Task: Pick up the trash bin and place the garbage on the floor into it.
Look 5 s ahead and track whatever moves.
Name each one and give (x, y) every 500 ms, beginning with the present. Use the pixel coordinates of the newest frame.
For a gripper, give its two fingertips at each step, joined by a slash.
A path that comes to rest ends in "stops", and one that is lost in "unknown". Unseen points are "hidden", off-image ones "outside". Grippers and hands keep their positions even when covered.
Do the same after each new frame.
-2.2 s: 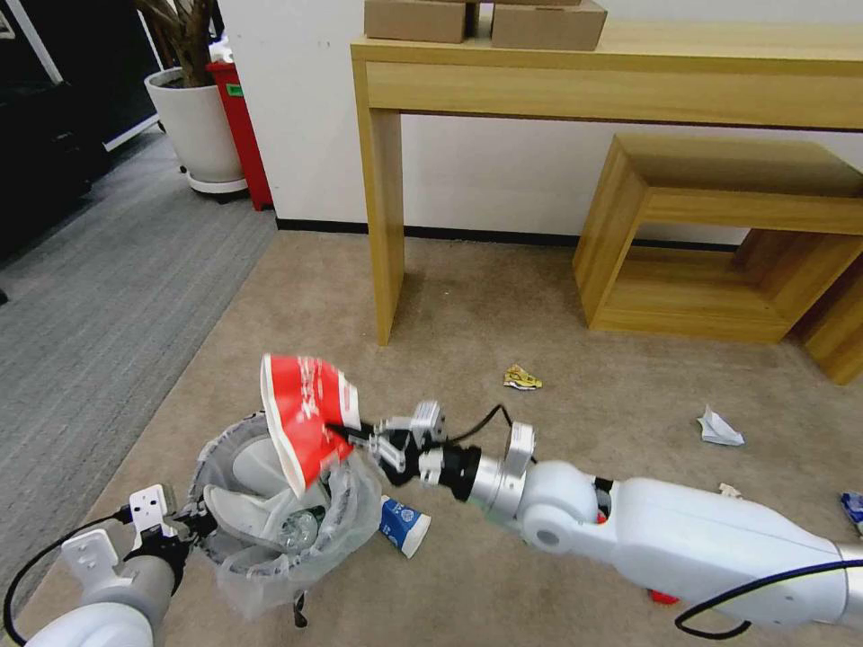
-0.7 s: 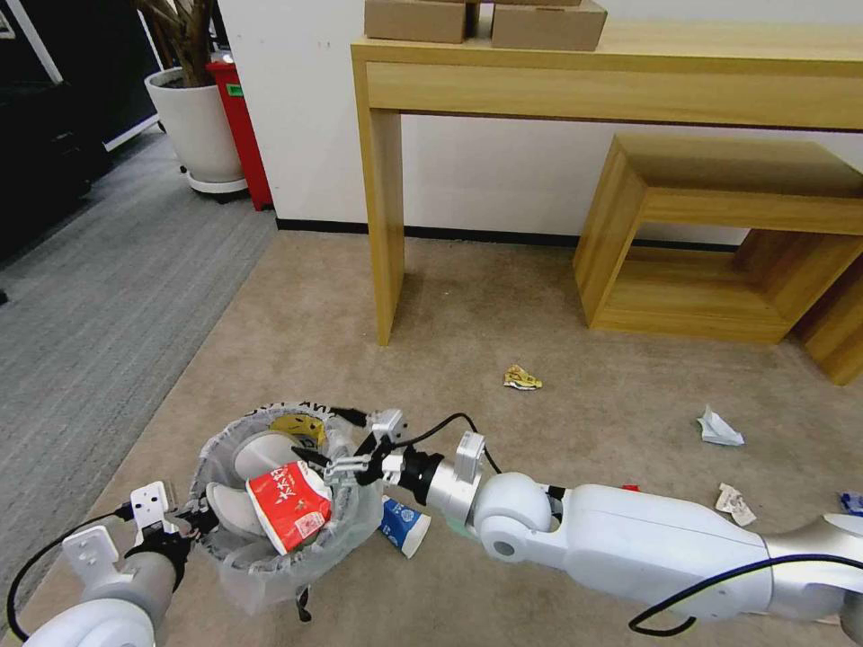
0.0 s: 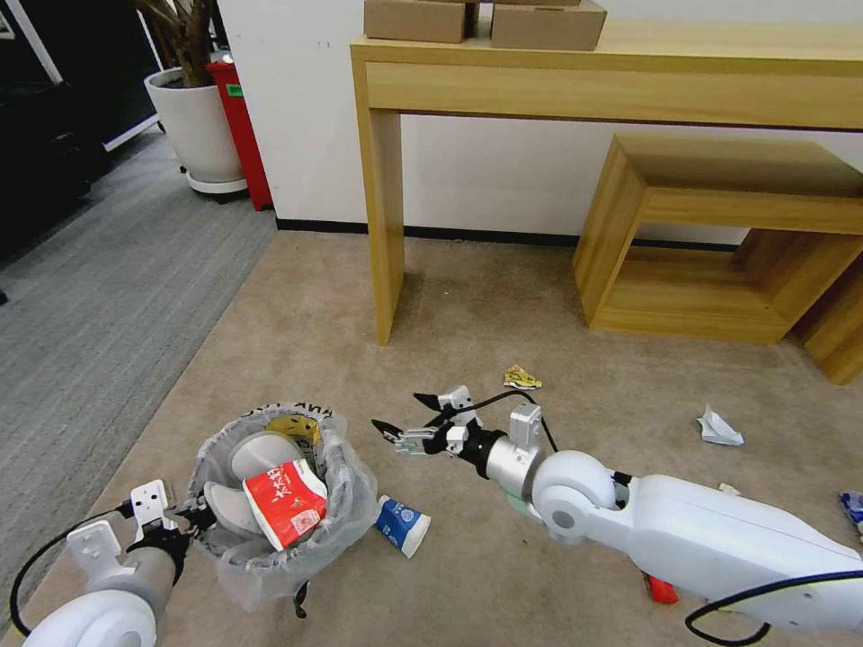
blue paper cup: (401, 524) (401, 524) (401, 524) (401, 524) (401, 524) (401, 523) (402, 520) (417, 467) (385, 421) (315, 401) (284, 409)
robot's right gripper: (422, 405)/(380, 430) (453, 475)/(408, 501) (449, 508)/(408, 537) (423, 521)/(384, 552) (412, 517)/(376, 546) (412, 512)/(380, 538) (404, 522)/(393, 531) (413, 496)/(413, 496) (408, 369)/(407, 369) (331, 364)/(331, 364) (301, 458)/(301, 459)

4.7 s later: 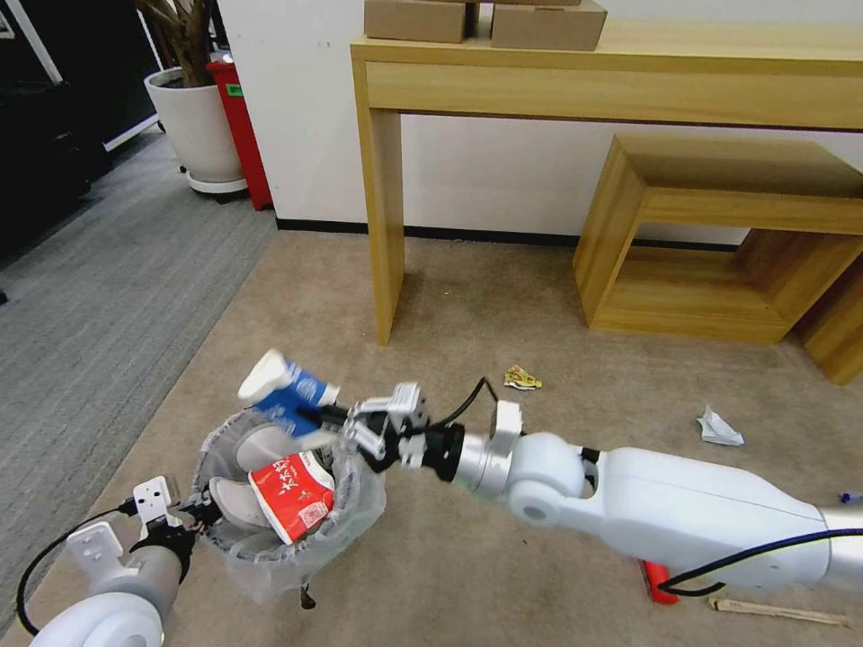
trash bin with plastic liner: (286, 495) (286, 496) (286, 498) (286, 499) (285, 499) (285, 500) (285, 501) (284, 502) (282, 505) (278, 508) (272, 510)
red paper cup: (294, 495) (295, 496) (296, 497) (297, 498) (294, 499) (295, 499) (295, 500) (295, 502) (293, 505) (288, 508) (281, 507)
blue paper cup: (287, 394) (281, 419) (276, 445) (271, 466) (269, 469) (268, 470) (268, 471) (268, 472) (268, 475) (263, 479) (256, 479)
long red wrapper: (645, 543) (645, 543) (645, 543) (645, 543) (645, 543) (645, 543) (645, 543) (640, 540) (611, 521) (565, 497) (553, 492)
crumpled yellow wrapper: (522, 379) (522, 379) (522, 379) (522, 379) (522, 379) (522, 379) (521, 379) (516, 378) (484, 374) (432, 371) (418, 371)
robot's left gripper: (216, 485)/(216, 484) (216, 483)/(217, 483) (215, 489)/(216, 489) (215, 488)/(216, 488) (214, 489)/(214, 488) (213, 490)/(214, 490) (213, 490)/(214, 490) (212, 490)/(213, 490) (212, 493)/(213, 493) (207, 496)/(208, 496) (201, 498)/(201, 498)
robot's right gripper: (301, 416)/(301, 416) (299, 472)/(299, 472) (294, 468)/(292, 472) (304, 448)/(286, 484) (326, 412)/(291, 469) (368, 329)/(325, 368) (469, 261)/(422, 274) (616, 268)/(563, 266) (652, 295)/(596, 290) (646, 303)/(590, 298) (642, 309)/(587, 304)

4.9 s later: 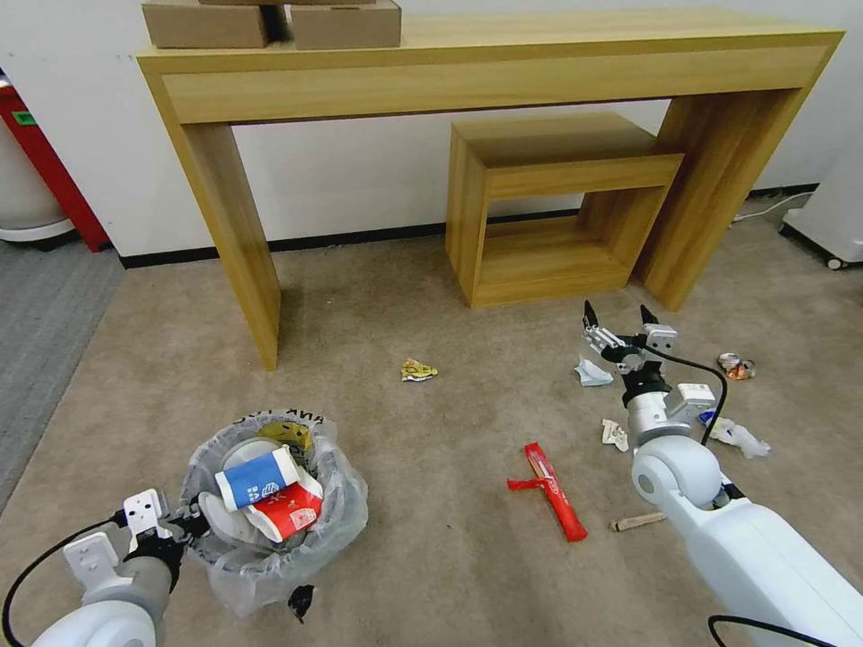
long red wrapper: (553, 492) (553, 492) (553, 495) (557, 516) (560, 536) (564, 545) stops
crumpled yellow wrapper: (418, 371) (418, 371) (417, 373) (417, 387) (415, 399) stops
robot's right gripper: (644, 307)/(588, 303) (640, 310)/(584, 306) (635, 312)/(580, 309) (632, 311)/(577, 309) (630, 313)/(575, 311) (629, 358)/(576, 352) (651, 461)/(596, 465) (638, 537)/(587, 549) (618, 554)/(570, 569) (606, 553)/(561, 568) (590, 555)/(563, 564)

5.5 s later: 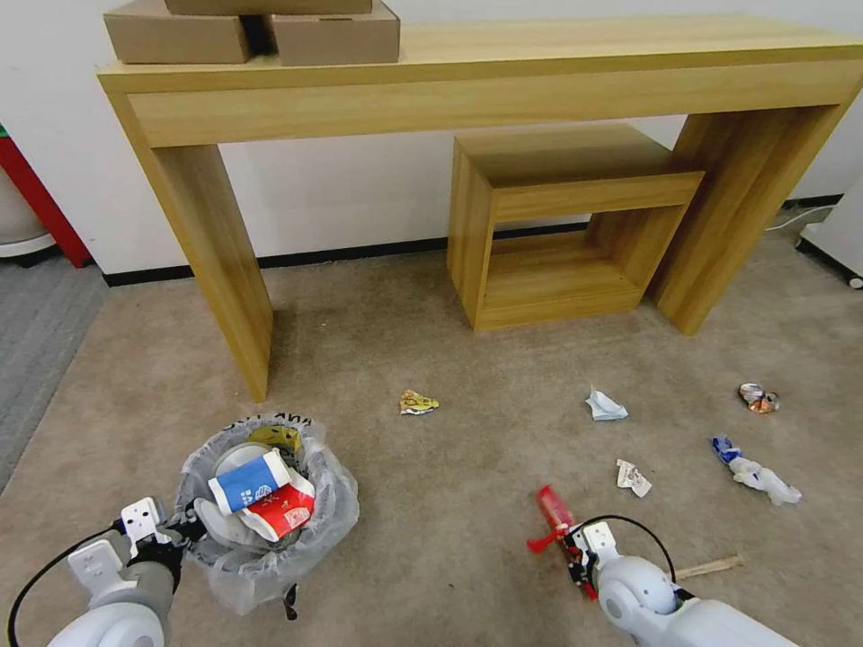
trash bin with plastic liner: (267, 511) (269, 510) (276, 504) stops
red paper cup: (275, 505) (276, 503) (286, 498) (291, 492) (292, 491) (292, 491) (291, 491) (290, 493) stops
blue paper cup: (249, 481) (251, 480) (261, 473) (265, 468) (264, 468) (263, 468) (267, 467) (273, 465) stops
long red wrapper: (566, 541) (536, 429) (434, 332) (317, 349) (300, 393) (282, 438) (269, 461) (258, 471) (248, 481) stops
robot's left gripper: (196, 504)/(196, 504) (195, 503)/(196, 503) (210, 492)/(210, 492) (211, 488)/(211, 488) (210, 484)/(210, 484) (209, 486)/(210, 486) (213, 487)/(213, 487) (213, 485)/(214, 484) (211, 485)/(212, 484) (206, 493)/(207, 492) (205, 492)/(206, 492)
robot's right gripper: (579, 556)/(577, 557) (553, 460)/(552, 460) (417, 339)/(416, 340) (328, 368)/(327, 368) (295, 448)/(294, 449) (295, 461)/(295, 462) (280, 469)/(280, 469) (293, 464)/(288, 473) (301, 442)/(277, 483) (325, 402)/(288, 455) (367, 334)/(325, 374)

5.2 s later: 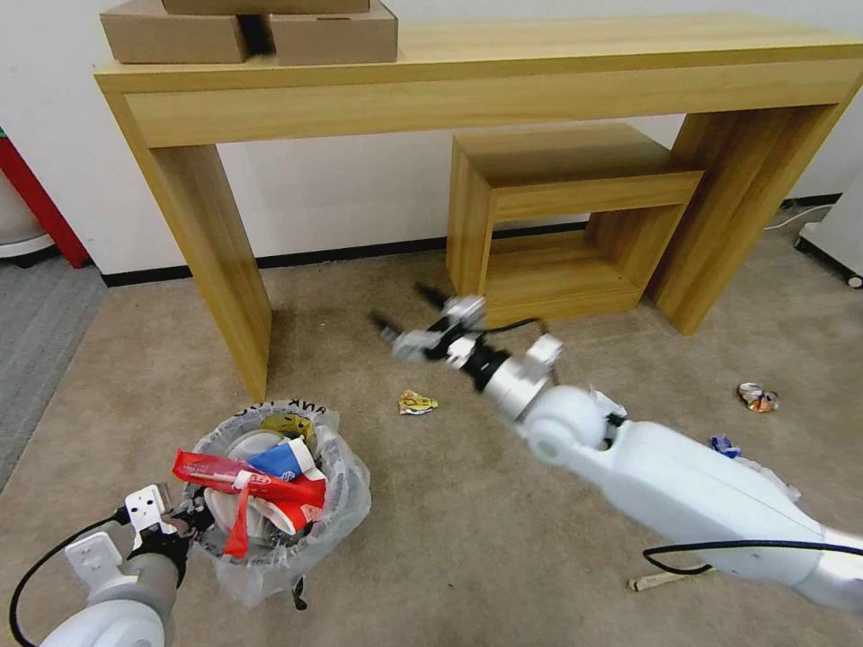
crumpled yellow wrapper: (417, 403) (417, 403) (417, 403) (417, 403) (417, 403) (417, 403) (417, 404) (415, 419) (414, 433) (414, 452) (414, 466)
robot's right gripper: (416, 289)/(371, 318) (534, 231)/(485, 238) (638, 258)/(586, 251) (681, 298)/(622, 291) (673, 319)/(613, 315) (659, 320)/(599, 318) (651, 318)/(592, 316) (652, 318)/(593, 317) (648, 318)/(589, 317) (641, 318)/(583, 318) (638, 318)/(580, 319)

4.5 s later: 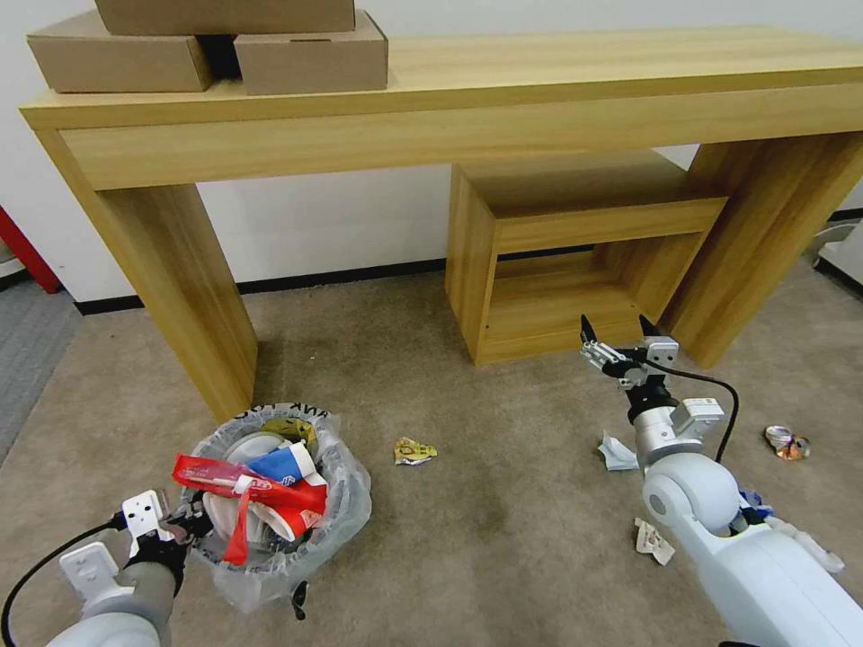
crumpled yellow wrapper: (414, 452) (414, 466) (414, 468) stops
robot's right gripper: (641, 318)/(583, 318) (638, 318)/(580, 319) (618, 326)/(564, 324) (544, 384)/(499, 374) (491, 434)/(445, 428) (456, 463)/(412, 458) (450, 471)/(408, 466) (432, 467)/(392, 462) (430, 468)/(399, 465) (422, 470)/(414, 469) (427, 470)/(426, 470)

